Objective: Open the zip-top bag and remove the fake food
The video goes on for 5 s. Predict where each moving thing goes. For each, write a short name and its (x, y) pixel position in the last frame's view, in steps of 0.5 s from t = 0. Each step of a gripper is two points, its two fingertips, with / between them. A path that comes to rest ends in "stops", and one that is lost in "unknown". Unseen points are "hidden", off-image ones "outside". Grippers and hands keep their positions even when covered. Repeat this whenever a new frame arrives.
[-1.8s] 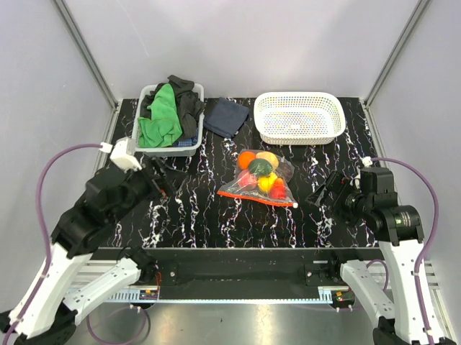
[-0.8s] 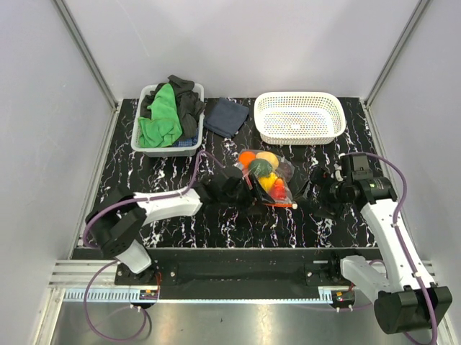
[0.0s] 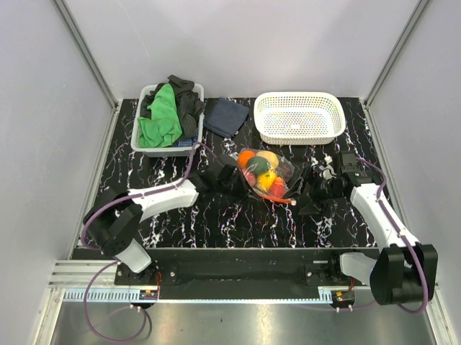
clear zip-top bag with orange zipper: (264, 177) (264, 177) (261, 180) (259, 183) (258, 184) (258, 184) (257, 184) stops
small red fake fruit: (277, 188) (277, 189) (268, 193) (262, 196) stops
bright yellow fake fruit: (267, 179) (267, 180) (261, 185) (258, 187) stops
pale yellow fake fruit: (267, 160) (267, 161) (268, 167) (267, 171) stops
pink-red fake fruit: (249, 177) (249, 178) (244, 179) stops
dark purple-red fake fruit: (284, 171) (284, 171) (281, 179) (278, 185) stops
robot's left gripper: (260, 198)/(260, 198) (249, 201)/(255, 198) (239, 211)/(250, 208) (248, 211)/(260, 203) (252, 218)/(260, 211) (254, 215)/(257, 213) (255, 221)/(263, 214) (262, 220)/(268, 213) (263, 220)/(270, 210) (267, 216)/(270, 212) (268, 214)/(270, 212)
robot's right gripper: (284, 197)/(298, 212) (286, 193)/(294, 204) (275, 201)/(275, 201) (263, 206)/(265, 209) (269, 209)/(272, 220) (266, 210)/(270, 221) (266, 210)/(266, 210) stops

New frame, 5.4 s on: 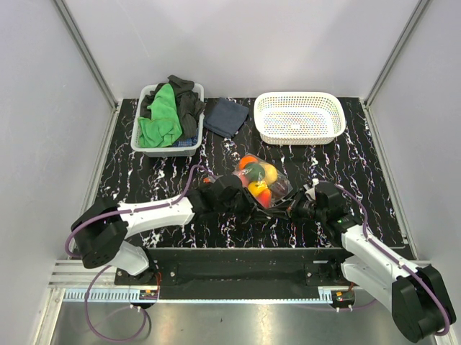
clear zip-top bag with orange zipper: (254, 183) (254, 183) (254, 183) (255, 185) (253, 187) (234, 184) (235, 183) (242, 185) (244, 187) (245, 186) (243, 190)
small red fake fruit: (264, 198) (263, 199) (263, 199) (264, 200) (263, 201) (239, 199) (244, 195) (251, 198) (253, 199) (253, 199) (253, 204)
bright yellow fake fruit: (258, 190) (257, 190) (257, 190) (258, 192) (257, 193) (236, 190) (235, 188) (239, 193) (240, 197) (240, 196) (241, 200)
fake orange: (248, 165) (248, 165) (248, 165) (248, 166) (248, 167) (235, 165) (228, 166) (230, 173) (230, 174) stops
dark green fake vegetable: (254, 172) (254, 173) (254, 173) (254, 174) (254, 174) (237, 171) (235, 169) (239, 173) (240, 175) (240, 175) (243, 178)
pale yellow fake fruit: (267, 174) (267, 174) (267, 174) (268, 174) (267, 176) (250, 177) (247, 174) (251, 178) (252, 180) (252, 180) (253, 185)
pink-red fake fruit: (241, 180) (241, 182) (241, 182) (241, 184) (239, 185) (220, 178) (220, 176) (226, 178) (226, 180) (226, 180) (226, 185)
dark purple-red fake fruit: (279, 188) (279, 188) (279, 188) (280, 189) (279, 191) (258, 193) (258, 189) (263, 193) (264, 195) (264, 195) (264, 200)
robot's left gripper: (270, 217)/(271, 215) (270, 216)/(270, 216) (271, 216)/(271, 216) (266, 217)/(266, 217) (248, 209)/(248, 209) (202, 190)/(202, 190) (227, 197)/(227, 197) (236, 187)/(236, 187) (239, 186)/(239, 186) (236, 182)/(236, 182) (212, 176)/(212, 176)
robot's right gripper: (267, 211)/(267, 211) (268, 210)/(269, 214) (268, 213)/(268, 213) (269, 217)/(269, 217) (271, 219)/(271, 219) (271, 222)/(271, 222) (250, 198)/(260, 207) (244, 203)/(260, 195) (244, 199)/(256, 187) (245, 191)/(245, 191) (252, 196)/(252, 196)

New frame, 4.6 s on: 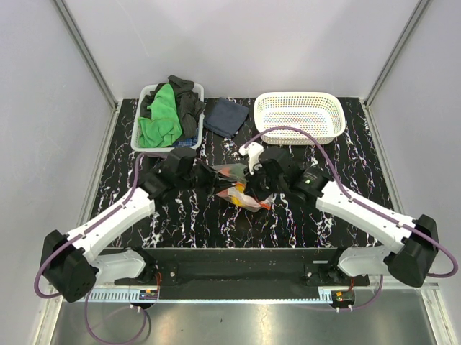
clear zip-top bag with orange zipper: (245, 186) (242, 191) (240, 193) (238, 193) (238, 193) (236, 195) (233, 197) (235, 199) (238, 201) stops
small red fake fruit: (253, 199) (253, 205) (251, 209) (249, 210) (249, 210) (247, 210) (245, 211) (243, 214) (242, 216) (241, 219) (240, 222)
bright yellow fake fruit: (240, 196) (242, 201) (239, 205) (235, 206) (235, 206) (233, 207) (231, 208) (230, 211) (229, 213) (229, 216) (228, 217)
fake orange: (230, 174) (230, 178) (230, 180) (229, 180) (229, 180) (228, 181) (227, 183) (226, 183) stops
dark green fake vegetable: (240, 175) (243, 179) (243, 181) (240, 180) (240, 180) (239, 181) (237, 184) (234, 186) (233, 189) (232, 192) (231, 194)
pale yellow fake fruit: (252, 180) (253, 186) (251, 190) (248, 191) (248, 191) (247, 193) (245, 196) (244, 198) (243, 199) stops
pink-red fake fruit: (226, 180) (226, 186) (224, 189) (221, 187) (221, 187) (220, 188) (218, 191) (217, 194) (217, 197) stops
dark purple-red fake fruit: (264, 195) (263, 201) (261, 205) (258, 206) (258, 206) (258, 207) (257, 208) (256, 209) (256, 211) stops
robot's left gripper: (234, 181)/(234, 181) (210, 176)/(210, 176) (206, 163)/(206, 163) (205, 164)/(205, 164) (206, 164)/(206, 164) (205, 168)/(207, 166) (195, 181)/(206, 175) (216, 210)/(228, 201) (228, 210)/(236, 204) (229, 210)/(233, 207) (230, 210)/(232, 209)
robot's right gripper: (246, 191)/(246, 191) (253, 197)/(253, 197) (247, 206)/(255, 200) (233, 191)/(242, 185) (239, 192)/(245, 188) (249, 195)/(249, 195) (240, 193)/(240, 193) (233, 197)/(233, 197) (235, 199)/(235, 199) (235, 206)/(237, 206) (236, 218)/(238, 217)

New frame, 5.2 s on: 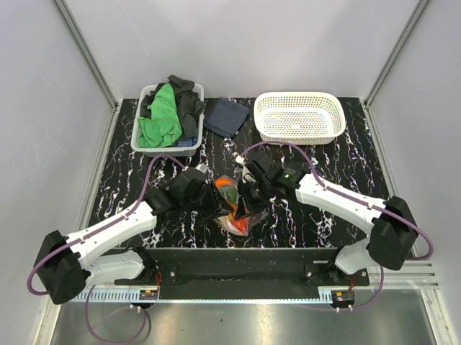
clear zip-top bag with orange zipper: (238, 205) (237, 204) (227, 202) (225, 203) (224, 203) (205, 199) (212, 207) (220, 213) (221, 215) stops
small red fake fruit: (240, 224) (240, 223) (231, 221) (230, 221) (230, 221) (212, 214) (220, 219) (228, 223) (229, 225) stops
bright yellow fake fruit: (228, 218) (228, 216) (226, 212) (226, 213) (226, 213) (198, 208) (205, 214) (213, 218) stops
fake orange: (224, 187) (223, 188) (225, 185) (225, 185) (225, 185) (187, 187) (189, 196) (198, 200) (203, 199) (209, 198) (207, 196)
dark green fake vegetable: (230, 194) (230, 194) (230, 190) (229, 190) (229, 190) (206, 196) (213, 204) (221, 207) stops
pale yellow fake fruit: (241, 202) (241, 202) (241, 200) (240, 200) (240, 200) (196, 205) (193, 216) (200, 221) (201, 219) (204, 216) (201, 215)
pink-red fake fruit: (218, 200) (218, 200) (211, 198) (210, 199) (210, 199) (192, 193) (201, 198) (210, 201) (213, 202) (218, 201) (217, 201)
dark purple-red fake fruit: (256, 213) (256, 213) (252, 215) (252, 215) (251, 215) (205, 224) (199, 237) (204, 241) (203, 240) (202, 236) (200, 235)
robot's left gripper: (229, 212)/(233, 210) (231, 216)/(232, 215) (217, 218)/(217, 218) (199, 234)/(211, 223) (199, 219)/(209, 210) (201, 186)/(201, 186) (224, 195)/(224, 195) (232, 197)/(232, 197) (233, 196)/(233, 196) (239, 194)/(239, 194) (239, 198)/(239, 198)
robot's right gripper: (237, 218)/(237, 218) (236, 216)/(236, 216) (233, 211)/(233, 211) (228, 210)/(228, 210) (227, 210)/(227, 210) (227, 207)/(227, 207) (250, 218)/(250, 218) (247, 203)/(254, 202) (233, 216)/(241, 215) (231, 229)/(244, 228) (227, 229)/(241, 227)

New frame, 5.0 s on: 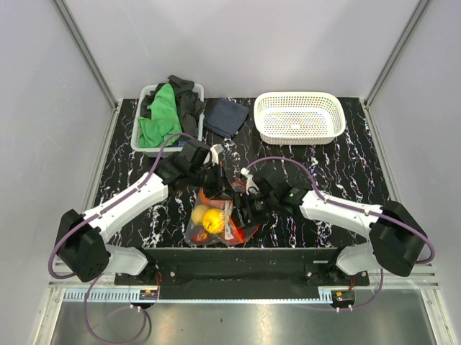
clear zip-top bag with orange zipper: (220, 217) (218, 218) (215, 219) (213, 219) (210, 216) (211, 216) (213, 215) (224, 207) (226, 206) (226, 207) (229, 208)
small red fake fruit: (232, 226) (233, 226) (235, 223) (238, 224) (249, 213) (279, 149) (282, 109) (273, 121) (267, 124) stops
bright yellow fake fruit: (213, 221) (213, 221) (212, 222) (210, 221) (211, 224) (211, 224) (213, 224) (225, 220) (228, 219) (227, 219) (232, 219)
fake orange: (207, 196) (202, 196) (196, 197) (197, 195) (194, 193) (195, 194) (198, 195) (205, 193) (207, 193) stops
dark green fake vegetable: (223, 209) (222, 210) (220, 210) (219, 209) (218, 208) (219, 208) (223, 208) (231, 201) stops
pale yellow fake fruit: (201, 215) (198, 216) (194, 215) (193, 211) (190, 211) (190, 211) (193, 211) (204, 212) (206, 211) (206, 212) (210, 213)
pink-red fake fruit: (218, 201) (215, 201) (211, 201) (210, 200) (207, 198) (207, 198) (209, 198) (215, 194) (217, 193) (217, 194) (220, 195)
dark purple-red fake fruit: (200, 235) (199, 236) (196, 236) (192, 232) (190, 231) (189, 231) (192, 231) (207, 231) (210, 231) (208, 231) (214, 232)
robot's left gripper: (239, 198)/(239, 198) (236, 202)/(236, 202) (238, 208)/(238, 208) (232, 208)/(232, 208) (226, 201)/(226, 201) (225, 202)/(225, 202) (228, 199)/(228, 199) (235, 188)/(235, 188) (236, 187)/(236, 187) (235, 190)/(235, 190) (239, 189)/(239, 189)
robot's right gripper: (227, 229)/(241, 227) (230, 230)/(241, 228) (224, 227)/(231, 227) (233, 222)/(241, 222) (250, 223)/(259, 223) (282, 149)/(293, 152) (279, 110)/(288, 114) (267, 121)/(278, 127) (272, 123)/(288, 131) (253, 184)/(263, 185) (237, 200)/(246, 202)

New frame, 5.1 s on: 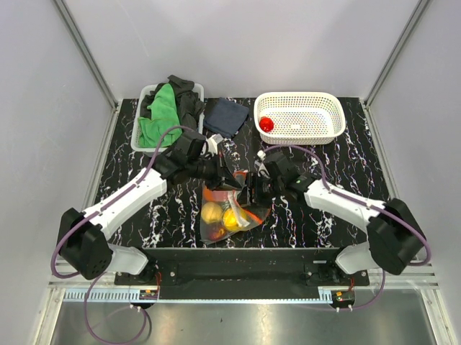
clear zip-top bag with orange zipper: (230, 208) (233, 213) (232, 216) (229, 219) (228, 221) (228, 223) (228, 222) (229, 220) stops
bright yellow fake fruit: (233, 219) (235, 226) (239, 229) (250, 226) (264, 204) (274, 149) (286, 117) stops
fake orange: (211, 193) (213, 194) (212, 195) (212, 198) (211, 201) (210, 203) (210, 201) (211, 199) stops
dark green fake vegetable: (233, 204) (235, 211) (236, 214) stops
pink-red fake fruit: (221, 195) (225, 199) (225, 201) (222, 203) (219, 205) stops
dark purple-red fake fruit: (215, 232) (216, 235) (217, 235) (215, 237) (212, 238) (209, 240) (209, 239) stops
robot's left gripper: (242, 188)/(242, 188) (253, 194)/(253, 194) (252, 202)/(252, 202) (242, 214)/(242, 214) (239, 216)/(239, 216) (235, 218)/(235, 218) (238, 214)/(238, 214) (240, 211)/(240, 211) (242, 207)/(242, 207) (242, 207)/(242, 207) (244, 204)/(244, 204)
robot's right gripper: (236, 205)/(245, 207) (234, 217)/(248, 221) (233, 223)/(244, 226) (242, 218)/(254, 221) (255, 209)/(269, 212) (266, 142)/(282, 147) (282, 110)/(295, 116) (276, 117)/(291, 123) (276, 116)/(293, 124) (280, 136)/(301, 144) (259, 205)/(272, 208)

